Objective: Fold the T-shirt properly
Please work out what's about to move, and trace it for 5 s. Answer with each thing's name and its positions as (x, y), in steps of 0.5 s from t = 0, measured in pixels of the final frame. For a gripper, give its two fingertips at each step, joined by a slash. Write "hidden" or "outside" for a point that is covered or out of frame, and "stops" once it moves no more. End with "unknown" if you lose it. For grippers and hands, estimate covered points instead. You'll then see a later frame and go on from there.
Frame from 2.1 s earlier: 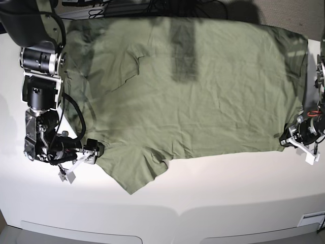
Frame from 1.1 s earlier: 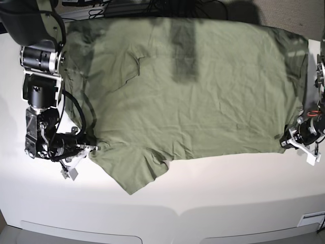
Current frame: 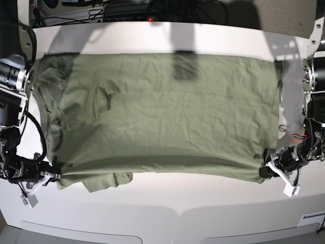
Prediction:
green T-shirt: (157, 116) (158, 113) (160, 109) (163, 103) (163, 98) (164, 94) (164, 91) (164, 87) (164, 85) stops
robot's left gripper: (261, 173)/(260, 173) (272, 175)/(271, 175) (271, 159)/(270, 159) (280, 145)/(279, 144) (279, 133)/(279, 132) (280, 118)/(279, 118) (286, 112)/(285, 111) (286, 110)/(285, 109) (283, 89)/(282, 89) (284, 90)/(283, 89) (296, 91)/(287, 86)
robot's right gripper: (59, 180)/(58, 180) (60, 181)/(60, 181) (66, 158)/(66, 159) (65, 143)/(64, 144) (60, 130)/(59, 130) (61, 107)/(60, 107) (59, 106)/(59, 106) (52, 99)/(52, 99) (51, 85)/(50, 85) (55, 80)/(44, 85) (56, 80)/(43, 86)

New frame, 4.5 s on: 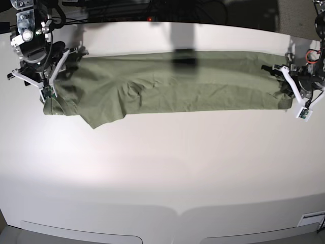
green T-shirt: (165, 85) (165, 85) (164, 91) (162, 97) (173, 116) (181, 120) (184, 120) stops
robot's left gripper: (284, 90)/(283, 89) (296, 91)/(287, 86) (273, 108)/(263, 106) (259, 87)/(250, 85) (269, 115)/(260, 115) (286, 122)/(268, 122) (303, 129)/(286, 128) (321, 116)/(307, 117) (306, 108)/(295, 114) (289, 110)/(279, 116) (299, 111)/(299, 111)
robot's right gripper: (55, 80)/(44, 85) (56, 80)/(43, 86) (78, 106)/(64, 109) (87, 95)/(75, 98) (84, 123)/(72, 124) (82, 137)/(70, 138) (80, 153)/(67, 155) (83, 151)/(70, 152) stops

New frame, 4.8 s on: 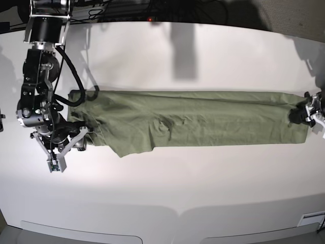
green T-shirt: (184, 120) (183, 123) (175, 124) (160, 124) (155, 123) (154, 123) (153, 123) (154, 123) (156, 123) (169, 128) (184, 132)
robot's left gripper: (298, 109)/(291, 113) (294, 116)/(293, 116) (282, 146)/(281, 146) (227, 132)/(226, 132) (208, 126)/(207, 126) (206, 132)/(201, 132) (212, 134)/(205, 134) (224, 128)/(214, 126) stops
robot's right gripper: (84, 151)/(71, 153) (84, 151)/(71, 153) (84, 153)/(71, 155) (84, 153)/(72, 155) (85, 153)/(72, 155) (85, 153)/(72, 155) (51, 144)/(32, 142) (66, 120)/(52, 115) (96, 121)/(82, 119) (99, 136)/(97, 136) (162, 166)/(160, 167)

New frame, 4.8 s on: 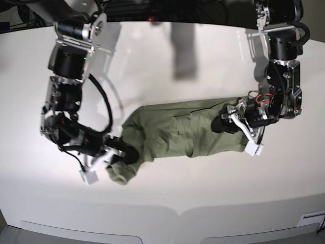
green T-shirt: (179, 132) (193, 131) (205, 130) (217, 129) (225, 119) (227, 113) (227, 114) (225, 117) (220, 123) (223, 105) (230, 87)
robot's left gripper: (224, 128)/(213, 127) (243, 146)/(234, 145) (293, 171)/(284, 170) (290, 171)/(282, 170) (290, 171)/(282, 170) (285, 169)/(277, 167) (231, 118)/(222, 109) (231, 95)/(220, 91) (249, 112)/(237, 107) (253, 123)/(241, 119) (253, 136)/(241, 132)
robot's right gripper: (131, 162)/(130, 162) (197, 157)/(195, 158) (220, 149)/(218, 151) (248, 137)/(247, 139) (266, 128)/(260, 135) (241, 155)/(232, 165) (220, 154)/(211, 162) (220, 144)/(212, 152) (191, 119)/(183, 126) (203, 61)/(197, 71) (211, 35)/(207, 46)

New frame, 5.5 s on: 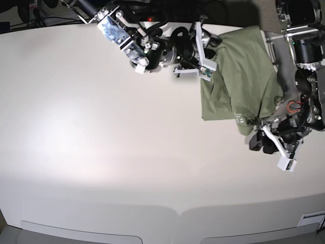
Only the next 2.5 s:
robot's left gripper: (262, 150)/(250, 146) (289, 153)/(278, 149) (318, 95)/(306, 91) (314, 21)/(303, 20) outside outside
robot's right gripper: (215, 36)/(211, 47) (186, 112)/(178, 123) (122, 81)/(109, 90) outside outside outside

